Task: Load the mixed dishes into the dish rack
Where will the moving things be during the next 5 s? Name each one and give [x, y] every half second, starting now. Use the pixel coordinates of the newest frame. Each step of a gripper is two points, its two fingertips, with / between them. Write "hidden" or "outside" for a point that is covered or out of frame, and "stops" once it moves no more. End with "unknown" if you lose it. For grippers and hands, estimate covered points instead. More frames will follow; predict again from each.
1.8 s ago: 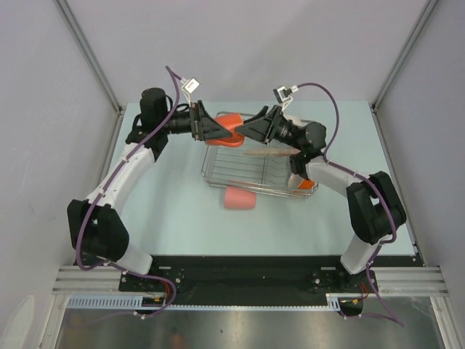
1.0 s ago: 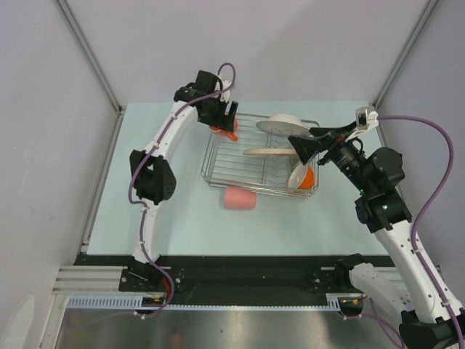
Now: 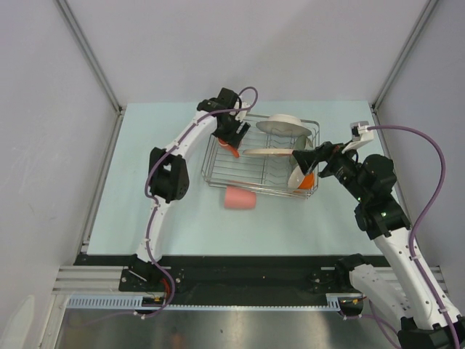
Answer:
pink cup: [240, 198] [240, 198] [240, 198] [240, 198] [240, 198] [240, 198] [240, 206] [240, 217] [246, 218] [252, 218] [257, 221]
robot's left gripper: [220, 138]/[236, 148] [221, 138]/[239, 149] [220, 134]/[238, 146] [217, 118]/[236, 131] [197, 135]/[217, 147] [197, 159]/[215, 169] [205, 172]/[221, 183] [205, 177]/[220, 189] [183, 158]/[202, 169] [177, 159]/[197, 170] [178, 158]/[197, 169]
robot's right gripper: [295, 151]/[316, 147] [294, 154]/[315, 151] [294, 155]/[315, 153] [293, 157]/[314, 155] [269, 183]/[294, 173] [270, 183]/[295, 174] [269, 187]/[295, 177] [251, 215]/[272, 196] [221, 227]/[236, 204] [231, 223]/[242, 206] [245, 219]/[249, 215]

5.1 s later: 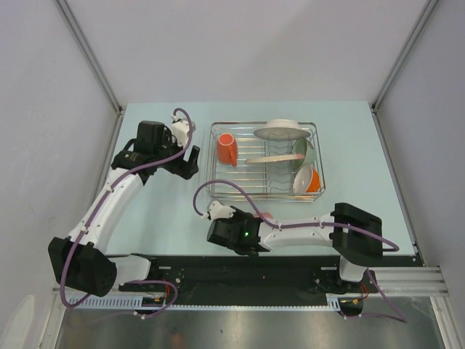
pink cup: [258, 222] [247, 225] [268, 161] [265, 151] [256, 144] [248, 142] [238, 136] [229, 143] [227, 161] [225, 169] [225, 171]
robot's left gripper: [178, 158]/[197, 169] [180, 146]/[199, 157] [205, 126]/[212, 133] [232, 138]/[226, 132] [243, 142]/[243, 145] [244, 148]/[246, 151] [240, 148]/[243, 150] [214, 140]/[227, 147] [211, 160]/[223, 172] [215, 167]/[224, 181] [215, 164]/[225, 181]
robot's right gripper: [247, 218]/[249, 215] [252, 215]/[252, 215] [280, 152]/[281, 152] [274, 146]/[274, 146] [263, 139]/[263, 139] [255, 139]/[255, 140] [254, 139]/[256, 144] [293, 142]/[305, 147] [300, 148]/[315, 153] [303, 150]/[318, 156] [303, 154]/[318, 160]

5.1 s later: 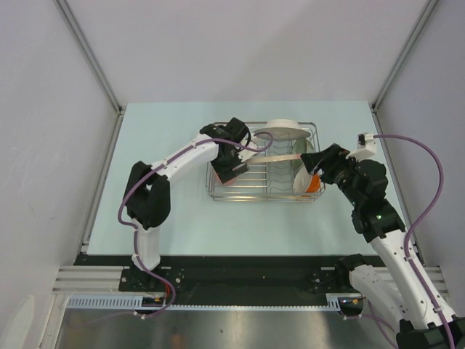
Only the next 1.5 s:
robot's left gripper: [215, 165]/[224, 182] [214, 159]/[226, 180] [214, 148]/[227, 169] [185, 129]/[208, 143]
robot's right gripper: [303, 154]/[318, 160] [303, 156]/[319, 162] [304, 159]/[325, 165] [299, 169]/[323, 171]

